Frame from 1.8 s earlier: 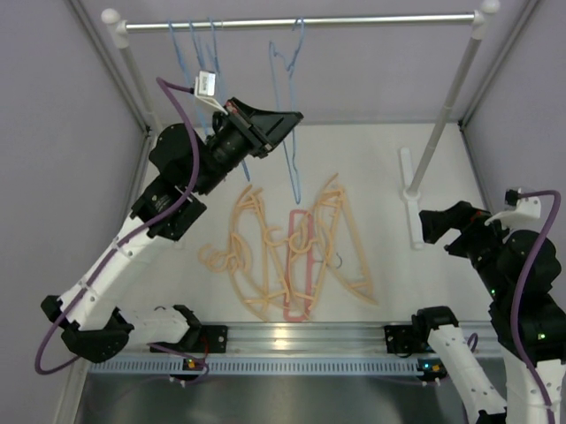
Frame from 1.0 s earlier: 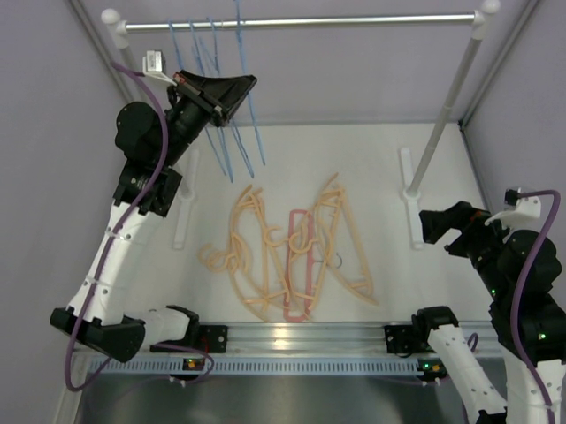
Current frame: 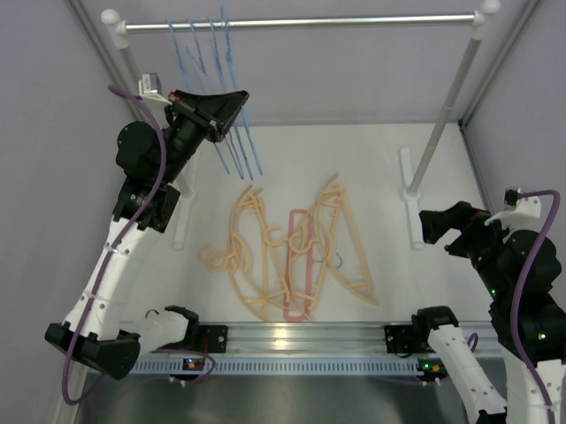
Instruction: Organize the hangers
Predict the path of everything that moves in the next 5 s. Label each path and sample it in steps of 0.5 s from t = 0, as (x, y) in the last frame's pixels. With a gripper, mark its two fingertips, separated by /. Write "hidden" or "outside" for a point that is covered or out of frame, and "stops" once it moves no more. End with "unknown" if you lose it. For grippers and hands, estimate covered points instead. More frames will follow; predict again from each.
robot's left gripper: (244, 91)/(244, 91) (245, 94)/(245, 92) (246, 96)/(246, 91) (245, 101)/(244, 91) (245, 117)/(244, 105) (247, 132)/(247, 120) (239, 146)/(241, 138) (235, 183)/(243, 184) (244, 230)/(255, 230) (248, 256)/(260, 253) (251, 258)/(263, 254)
robot's right gripper: (423, 210)/(458, 219) (423, 210)/(458, 219) (423, 211)/(458, 219) (422, 212)/(457, 220) (420, 213)/(455, 220) (420, 213)/(455, 220) (417, 214)/(452, 220) (388, 228)/(417, 233) (355, 242)/(382, 242) (338, 261)/(357, 258) (333, 265)/(348, 263)

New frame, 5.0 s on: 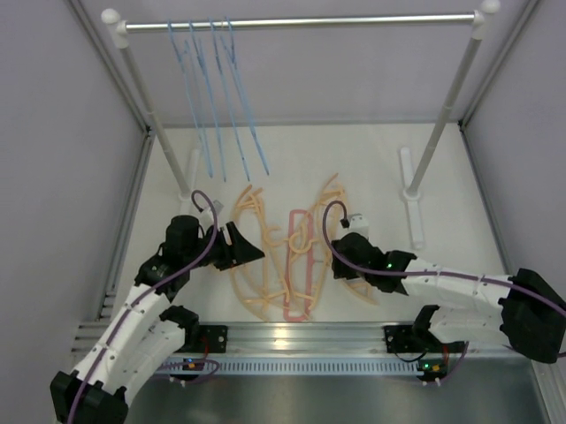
beige plastic hanger: (341, 242) (341, 242) (342, 243) (347, 240) (354, 206) (404, 142) (416, 108) (435, 96) (446, 88) (446, 89) (448, 95)
robot's right gripper: (333, 266)/(348, 263) (332, 271)/(343, 268) (333, 272)/(338, 271) (335, 266)/(336, 266) (346, 216)/(347, 216) (398, 137)/(398, 138) (420, 117)/(419, 118) (439, 100)/(438, 101) (449, 90)/(448, 91) (451, 89)/(446, 98) (453, 105)/(457, 118)

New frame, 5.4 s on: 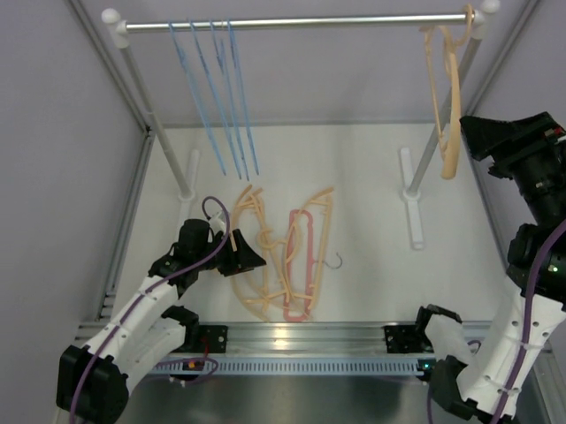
beige plastic hanger: (302, 249) (302, 249) (302, 249) (302, 249) (302, 249) (302, 249) (300, 249) (299, 248) (305, 246) (317, 246) (334, 242)
robot's left gripper: (253, 266)/(265, 262) (253, 266)/(265, 261) (252, 263)/(264, 258) (248, 260)/(261, 254) stops
robot's right gripper: (464, 115)/(482, 126) (452, 118)/(472, 123) (342, 133)/(369, 132) (311, 245)/(327, 240) (289, 265)/(303, 260) (284, 271)/(296, 268) (286, 273)/(289, 272) (287, 271)/(288, 271) (290, 255)/(292, 255) (308, 247)/(309, 247) (327, 239)/(328, 239)

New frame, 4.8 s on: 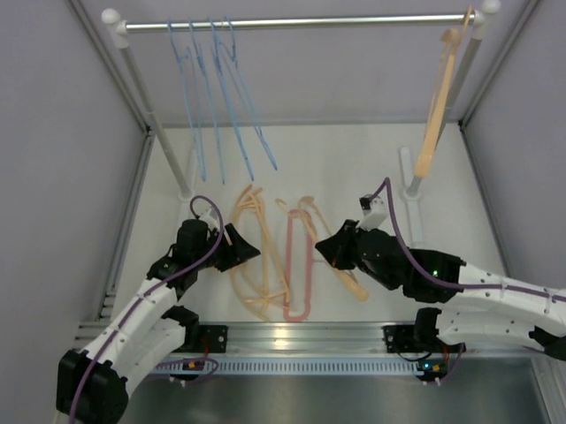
beige plastic hanger: (325, 247) (342, 233) (351, 202) (375, 157) (410, 118) (420, 104) (417, 93) (414, 89) (415, 91) (415, 96) (414, 97)
robot's right gripper: (318, 244)/(320, 244) (337, 230)/(338, 230) (344, 194)/(345, 194) (375, 145)/(376, 146) (412, 109)/(412, 110) (426, 91)/(426, 92) (425, 77)/(425, 78) (418, 73)/(418, 75) (423, 77)/(423, 78) (421, 84)/(421, 87) (418, 85)/(419, 99)

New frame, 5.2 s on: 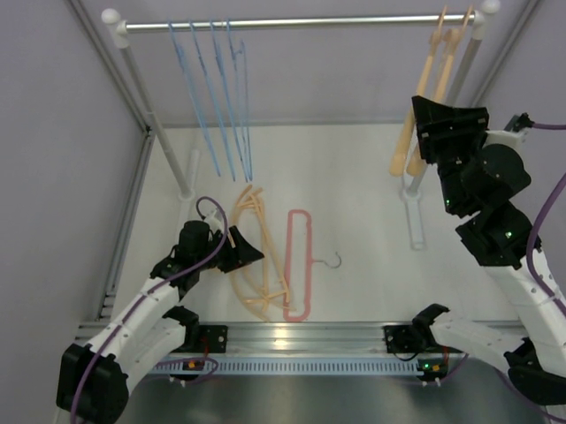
beige plastic hanger: (438, 97) (441, 97) (441, 97) (443, 97) (441, 97) (445, 95) (446, 95) (447, 95) stops
beige plastic hanger: (417, 97) (413, 97) (417, 97) (423, 97) (425, 95) stops
beige plastic hanger: (253, 254) (253, 254) (253, 254) (253, 254) (253, 254) (253, 254) (258, 250) (264, 251) (279, 252) (293, 251) (311, 238)
beige plastic hanger: (245, 255) (245, 255) (245, 255) (245, 255) (245, 255) (245, 255) (245, 255) (247, 257) (254, 261) (265, 263) (270, 265)
robot's left gripper: (250, 260)/(262, 255) (250, 261)/(262, 256) (248, 261)/(261, 255) (225, 247)/(240, 240) (216, 244)/(233, 235) (215, 243)/(232, 235) (215, 243)/(232, 234) (214, 243)/(231, 234) (216, 245)/(232, 236) (219, 245)/(235, 237) (222, 249)/(237, 241)
robot's right gripper: (417, 97)/(419, 111) (416, 108)/(425, 120) (287, 130)/(310, 131) (281, 243)/(297, 237) (255, 281)/(267, 274) (253, 292)/(262, 286) (254, 287)/(255, 286) (255, 282)/(256, 281) (280, 278)/(281, 278) (293, 274)/(294, 273) (303, 254)/(304, 254)

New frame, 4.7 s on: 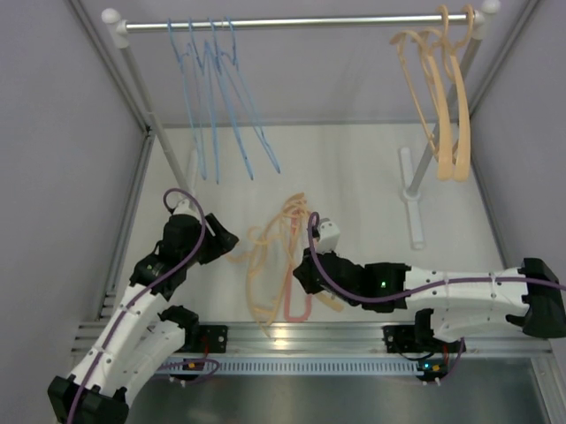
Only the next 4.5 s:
beige plastic hanger: (452, 95) (452, 95) (455, 94) (456, 94) (458, 93) (459, 92) (461, 92) (459, 88) (452, 87) (443, 85)
beige plastic hanger: (431, 95) (430, 95) (432, 95) (432, 95) (433, 95) (433, 95) (435, 95) (428, 92) (427, 87) (421, 87)
beige plastic hanger: (299, 251) (321, 229) (345, 206) (356, 174) (364, 131) (386, 100) (403, 95) (407, 92) (408, 87) (408, 84)
robot's right gripper: (295, 270)/(297, 270) (308, 247)/(309, 247) (339, 218)/(340, 218) (348, 178)/(349, 179) (372, 123)/(372, 124) (389, 105)/(388, 106) (408, 98)/(407, 99) (410, 97)/(409, 98) (408, 91)/(407, 92) (410, 85)/(410, 86)

